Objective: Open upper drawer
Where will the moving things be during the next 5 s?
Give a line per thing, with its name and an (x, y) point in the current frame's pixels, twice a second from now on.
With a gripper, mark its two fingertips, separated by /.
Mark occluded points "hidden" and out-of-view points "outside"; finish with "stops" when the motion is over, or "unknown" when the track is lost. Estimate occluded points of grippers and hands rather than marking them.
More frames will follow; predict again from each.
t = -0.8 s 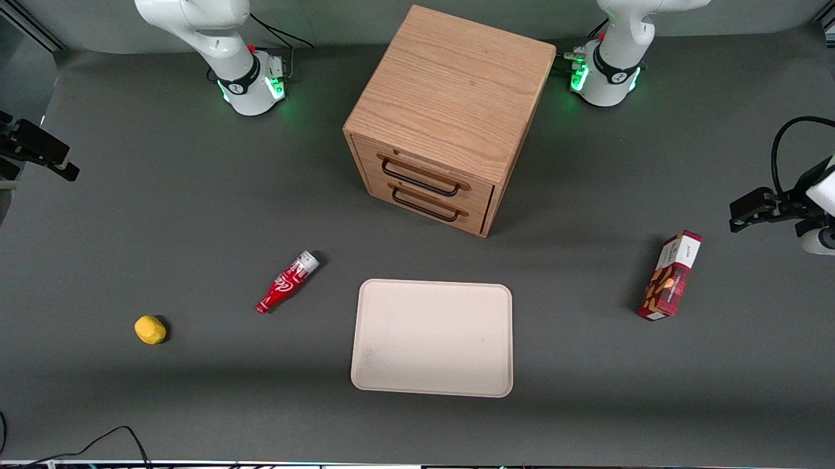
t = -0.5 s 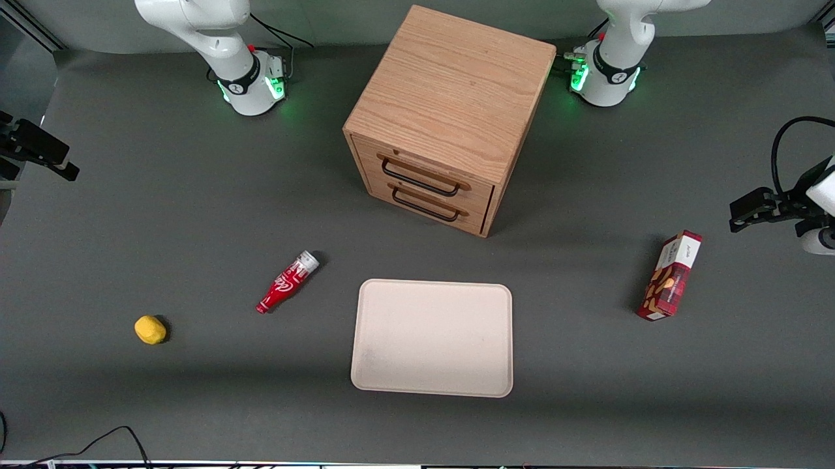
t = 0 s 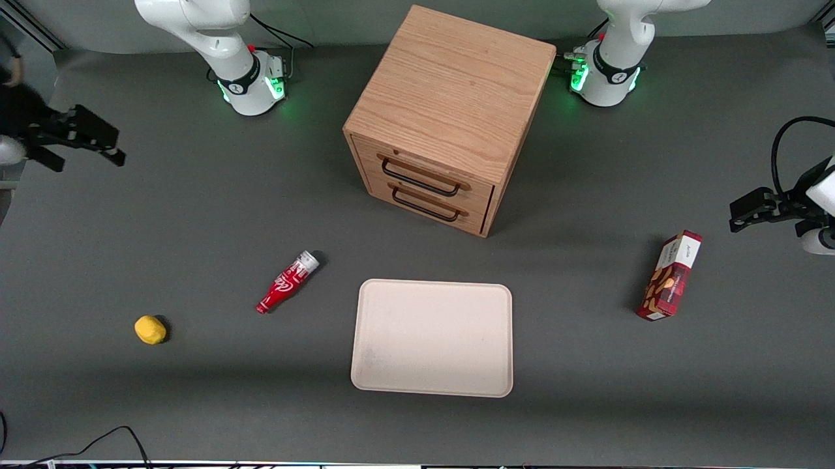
wooden upper drawer with black handle: (444, 126) (444, 126) (444, 126) (444, 126) (444, 126) (444, 126) (444, 126) (444, 126) (436, 143) (425, 167) (416, 185)
gripper: (65, 167)/(122, 162) (163, 157)/(214, 136) (261, 171)/(302, 141) (332, 197)/(366, 166) (367, 206)/(398, 173) (382, 213)/(411, 182) (392, 210)/(420, 180) (395, 213)/(422, 183) (380, 231)/(406, 200) (364, 259)/(390, 226) (348, 282)/(376, 249)

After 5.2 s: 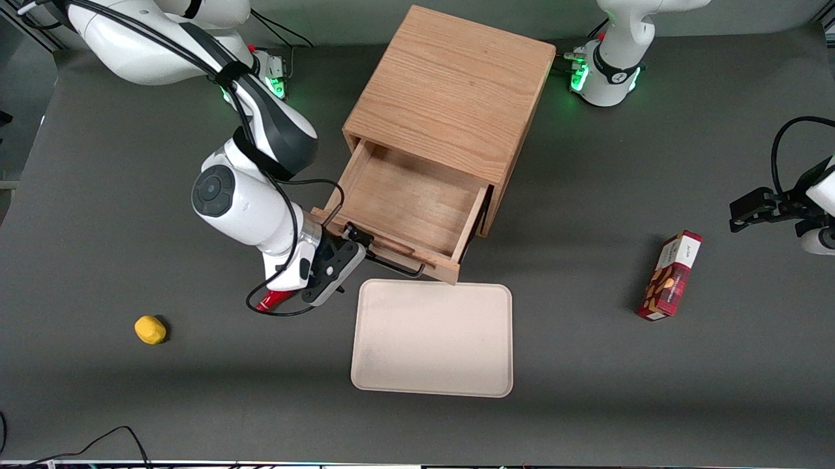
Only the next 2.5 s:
wooden upper drawer with black handle: (412, 191) (405, 208) (398, 220) stops
gripper: (343, 289)/(373, 256) (330, 306)/(360, 274) (321, 317)/(351, 286) (323, 303)/(356, 274) (281, 276)/(320, 250) (92, 233)/(147, 221)

